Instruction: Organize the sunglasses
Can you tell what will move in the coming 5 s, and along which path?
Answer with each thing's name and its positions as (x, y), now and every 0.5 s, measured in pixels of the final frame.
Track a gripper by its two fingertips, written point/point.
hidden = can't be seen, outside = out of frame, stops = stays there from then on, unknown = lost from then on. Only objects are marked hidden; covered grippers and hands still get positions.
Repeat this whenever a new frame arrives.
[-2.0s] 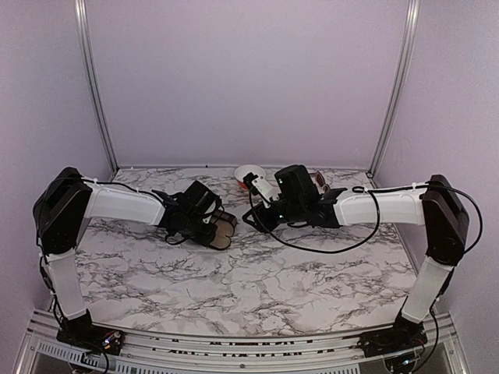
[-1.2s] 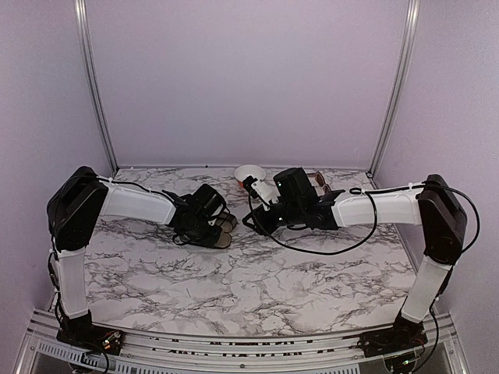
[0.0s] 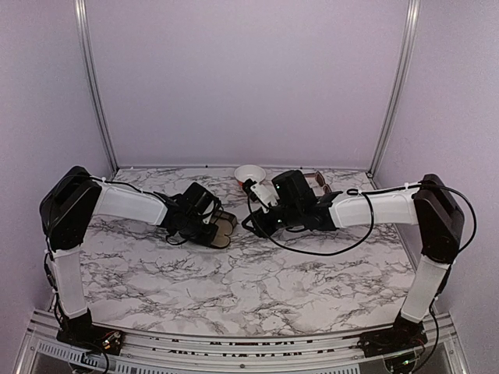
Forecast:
robot's left gripper: (210, 238)/(210, 238) (215, 236)/(215, 236) (213, 234)/(215, 235) (209, 226)/(218, 230) (211, 238)/(219, 241) (210, 235)/(216, 238) (216, 235)/(216, 235) (222, 238)/(222, 238) (224, 239)/(224, 239) (224, 240)/(224, 240) (221, 238)/(229, 238)
robot's right gripper: (243, 225)/(251, 219) (243, 230)/(251, 224) (238, 253)/(245, 248) (235, 253)/(243, 248) (234, 253)/(242, 247) (232, 252)/(240, 246) (230, 251)/(238, 246) (226, 249)/(234, 244) stops

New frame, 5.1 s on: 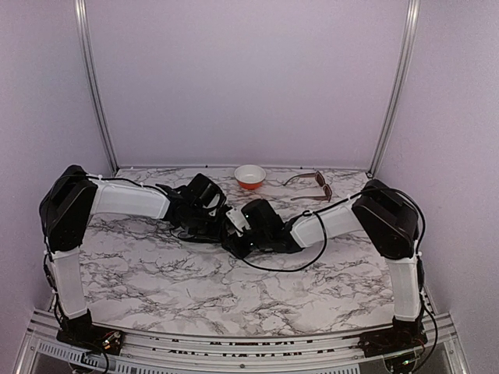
brown sunglasses: (315, 186) (315, 186) (315, 186) (315, 186) (315, 186) (315, 186) (315, 186) (314, 185) (312, 182) (294, 169) (264, 186)
robot's left gripper: (218, 235)/(227, 236) (210, 226)/(221, 226) (183, 202)/(206, 204) (146, 207)/(176, 210) (148, 210)/(178, 214) (152, 212)/(181, 217) (153, 212)/(182, 218) (153, 213)/(183, 218) (154, 213)/(183, 218) (170, 199)/(194, 203) (193, 188)/(204, 189)
robot's right gripper: (223, 247)/(230, 241) (220, 242)/(228, 235) (245, 218)/(254, 212) (293, 175)/(301, 173) (315, 179)/(321, 177) (321, 184)/(326, 182) (321, 186)/(327, 184) (322, 187)/(325, 186) (319, 182)/(321, 181) (301, 166)/(302, 165) (262, 180)/(263, 179)

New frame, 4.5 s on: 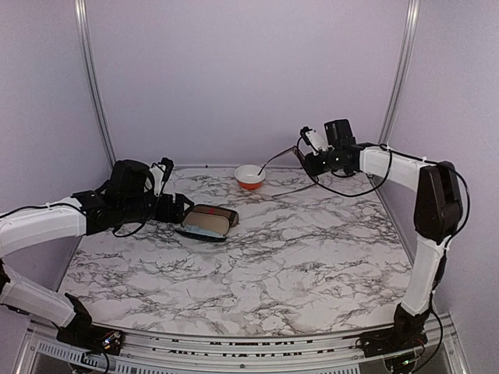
brown sunglasses: (296, 168) (266, 185) (242, 197) (237, 201) (242, 200) (239, 208) (242, 201) (245, 194) (255, 178) (255, 167) (245, 174)
robot's left gripper: (169, 201)/(193, 205) (191, 188)/(203, 189) (202, 194)/(205, 194) (212, 205)/(215, 206) (218, 206)/(222, 206) (228, 207)/(231, 207) (223, 203)/(229, 203) (189, 190)/(217, 192) (187, 198)/(201, 199) (211, 215)/(221, 215) (221, 207)/(230, 208)
robot's right gripper: (303, 166)/(304, 165) (264, 179)/(266, 178) (250, 187)/(251, 185) (241, 192)/(243, 190) (243, 193)/(245, 191) (236, 200)/(238, 198) (237, 197)/(239, 196) (246, 189)/(248, 188) (260, 172)/(263, 171) (260, 162)/(262, 162) (244, 170)/(246, 169)

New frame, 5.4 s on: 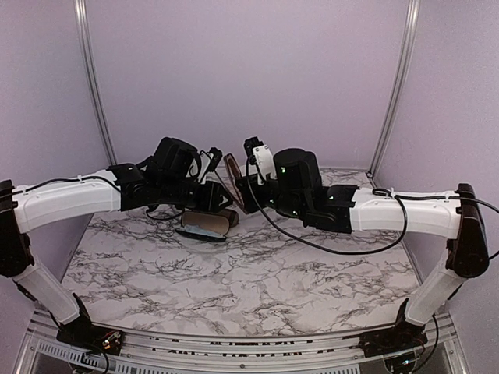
brown sunglasses: (235, 184) (236, 186) (240, 184) (242, 180) (242, 179) (241, 180) (240, 181) (228, 182) (215, 187) (207, 203) (204, 218)
robot's left gripper: (223, 201)/(232, 202) (223, 202)/(233, 203) (215, 193)/(230, 194) (216, 180)/(232, 176) (232, 180)/(242, 176) (237, 176)/(240, 175) (237, 176)/(240, 174) (224, 172)/(227, 171) (216, 182)/(219, 184) (209, 198)/(210, 202) (206, 213)/(205, 218)
robot's right gripper: (236, 183)/(239, 182) (233, 190)/(235, 189) (241, 185)/(244, 184) (245, 178)/(247, 178) (240, 182)/(242, 182) (238, 182)/(240, 181) (235, 183)/(245, 181) (238, 180)/(250, 177) (261, 194)/(274, 191) (281, 207)/(293, 204) (290, 214)/(301, 211)

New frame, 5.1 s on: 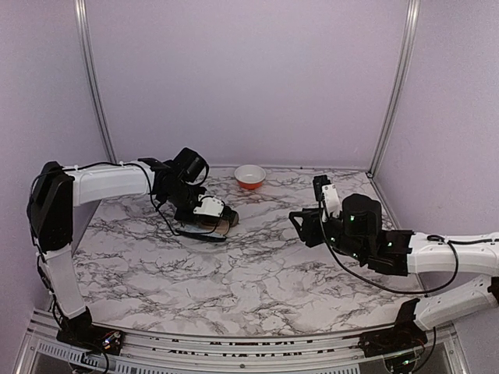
brown sunglasses: (203, 219) (204, 224) (204, 230) (203, 232) (203, 232) (203, 234) (203, 235) (204, 232) (205, 229) stops
robot's left gripper: (206, 215)/(204, 219) (204, 229)/(202, 233) (207, 228)/(205, 232) (205, 235)/(204, 239) (207, 234)/(206, 238) (206, 238)/(205, 241) (208, 233)/(205, 245) (209, 227)/(204, 242) (209, 217)/(202, 244) (199, 196)/(203, 226) (174, 198)/(196, 211)
robot's right gripper: (291, 214)/(302, 212) (292, 213)/(304, 211) (292, 214)/(303, 212) (292, 214)/(303, 212) (291, 215)/(303, 212) (291, 215)/(302, 213) (291, 216)/(302, 213) (289, 218)/(300, 215) (283, 217)/(295, 213) (267, 208)/(276, 205) (226, 207)/(232, 204)

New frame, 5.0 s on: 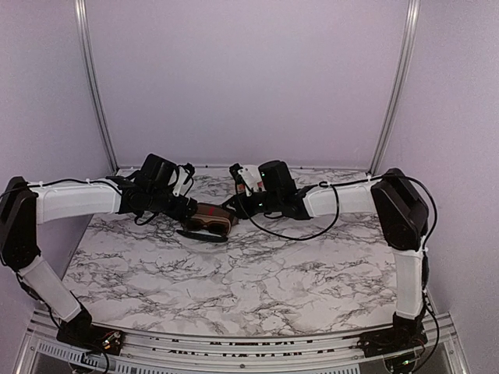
brown sunglasses: (206, 226) (206, 226) (205, 228) (205, 227) (206, 227) (208, 228) (208, 227) (208, 228) (211, 229) (214, 229) (216, 230)
brown glasses case with red stripe: (216, 214) (214, 213) (214, 214) (214, 214) (215, 213) (215, 213) (215, 213) (216, 212) (220, 210) (227, 208) (235, 206)
robot's left gripper: (174, 199)/(196, 210) (172, 235)/(187, 237) (179, 251)/(191, 251) (184, 247)/(195, 247) (182, 243)/(192, 244) (183, 241)/(193, 241) (183, 240)/(191, 240) (184, 237)/(193, 238) (185, 236)/(193, 236) (190, 231)/(198, 233) (189, 232)/(196, 233)
robot's right gripper: (224, 207)/(230, 204) (217, 216)/(222, 214) (215, 221)/(219, 220) (213, 233)/(218, 233) (215, 222)/(222, 221) (222, 215)/(227, 214) (221, 211)/(221, 211) (214, 221)/(214, 221) (214, 224)/(214, 224) (203, 233)/(203, 233) (204, 233)/(204, 233)

